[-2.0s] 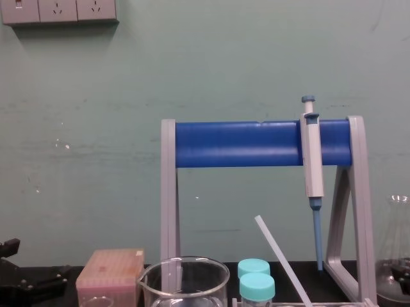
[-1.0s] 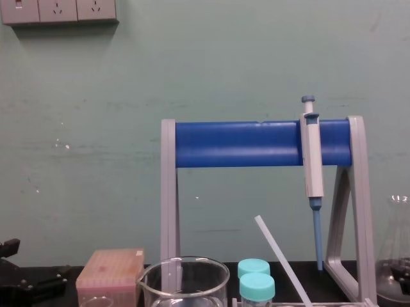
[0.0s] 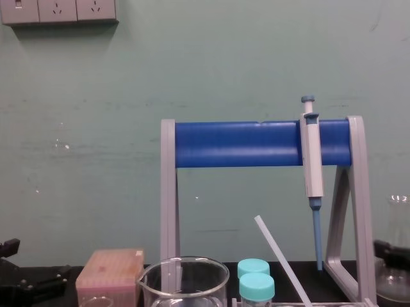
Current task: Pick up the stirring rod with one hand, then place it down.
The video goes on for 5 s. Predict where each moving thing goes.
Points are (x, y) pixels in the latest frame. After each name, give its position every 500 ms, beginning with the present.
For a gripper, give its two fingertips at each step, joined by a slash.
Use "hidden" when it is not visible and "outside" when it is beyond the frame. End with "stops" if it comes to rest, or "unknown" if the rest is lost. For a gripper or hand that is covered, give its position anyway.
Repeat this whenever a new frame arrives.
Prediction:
white plastic stirring rod: (301, 292) (301, 292) (301, 292) (301, 292) (301, 292) (301, 292) (302, 287) (305, 265) (320, 212) (350, 132) (361, 137)
right black gripper: (375, 249)/(409, 235) (308, 239)/(346, 224) (266, 255)/(301, 235) (243, 256)/(277, 237) (242, 258)/(275, 238) (249, 253)/(269, 241) (258, 243)/(266, 238) (268, 213)/(276, 209) (293, 154)/(300, 151) (331, 72)/(338, 68) (340, 77)/(348, 74)

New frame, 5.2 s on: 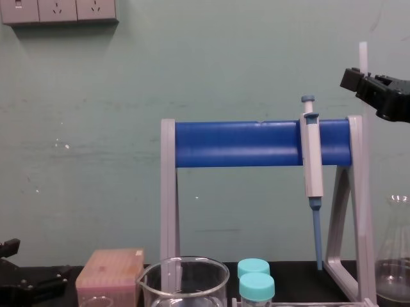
white plastic stirring rod: (365, 139) (364, 144) (362, 148) (361, 151) (362, 153) (363, 156) (355, 171) (337, 206) (323, 234) (312, 251) (309, 265)
right black gripper: (344, 79)/(352, 76) (342, 84)/(350, 81) (340, 89)/(347, 86) (338, 92)/(346, 89) (339, 94)/(346, 90) (340, 96)/(348, 93) (331, 109)/(339, 106) (309, 144)/(317, 141) (294, 175)/(301, 171) (283, 192)/(290, 188) (278, 209)/(286, 205)

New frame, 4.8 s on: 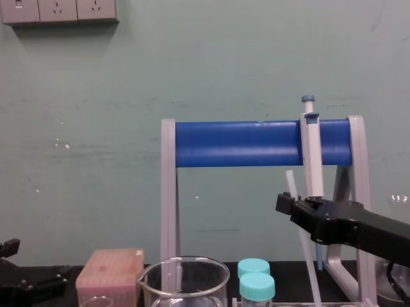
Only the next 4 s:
white plastic stirring rod: (309, 261) (308, 272) (308, 279) (310, 282) (304, 288) stops
right black gripper: (279, 203)/(286, 200) (277, 217)/(285, 213) (277, 226)/(284, 222) (278, 228)/(285, 225) (269, 230)/(287, 223) (266, 230)/(298, 218) (338, 237)/(377, 223) outside outside

